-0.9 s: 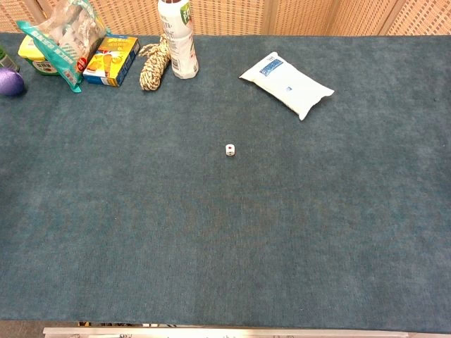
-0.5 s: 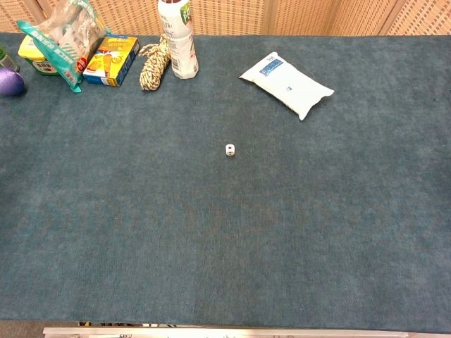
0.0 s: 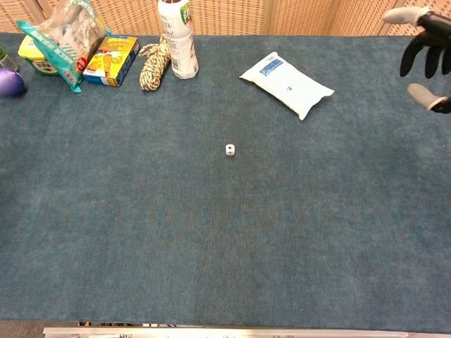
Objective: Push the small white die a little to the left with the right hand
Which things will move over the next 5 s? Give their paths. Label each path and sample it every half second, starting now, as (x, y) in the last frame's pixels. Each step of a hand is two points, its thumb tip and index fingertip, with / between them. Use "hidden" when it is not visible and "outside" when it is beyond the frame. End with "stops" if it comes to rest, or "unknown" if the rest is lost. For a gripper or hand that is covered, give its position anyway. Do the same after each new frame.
small white die: (230, 150) (230, 150) (230, 150) (230, 150) (230, 150) (229, 150) (218, 152) (215, 153) (211, 155) (207, 160) (206, 161)
right five-fingered robot hand: (411, 87)/(385, 17) (323, 100)/(277, 82) (292, 118)/(259, 120) (271, 133)/(247, 144) (262, 134)/(241, 145) (255, 139)/(236, 149) (237, 137)/(218, 147) (240, 137)/(220, 146) (235, 140)/(215, 150) (234, 134)/(212, 142) (299, 100)/(286, 83)

